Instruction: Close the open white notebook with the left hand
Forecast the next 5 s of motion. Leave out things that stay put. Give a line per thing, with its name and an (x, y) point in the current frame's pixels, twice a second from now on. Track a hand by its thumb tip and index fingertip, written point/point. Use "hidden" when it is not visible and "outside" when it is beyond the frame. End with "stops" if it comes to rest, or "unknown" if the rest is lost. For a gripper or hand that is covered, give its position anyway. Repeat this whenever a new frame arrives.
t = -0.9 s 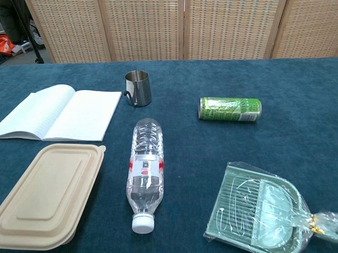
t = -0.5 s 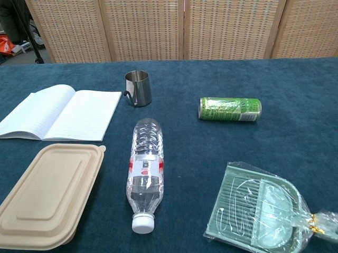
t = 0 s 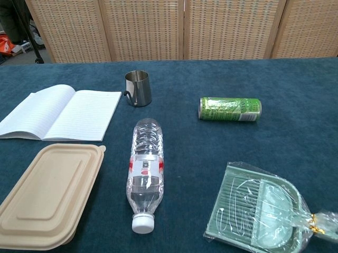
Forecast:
white notebook: (62, 114) (62, 114) (62, 114) (62, 114) (62, 114) (64, 113) (67, 108) (66, 98) (77, 101) (89, 107) (90, 110)
left robot hand: outside outside (0, 147)/(21, 97) (5, 144)/(32, 95) (13, 142)/(40, 94) (19, 139)/(45, 92) (24, 127)/(48, 88) (35, 113)/(51, 57) (45, 101)/(50, 34) (41, 89)/(35, 11) (13, 88)/(6, 8)

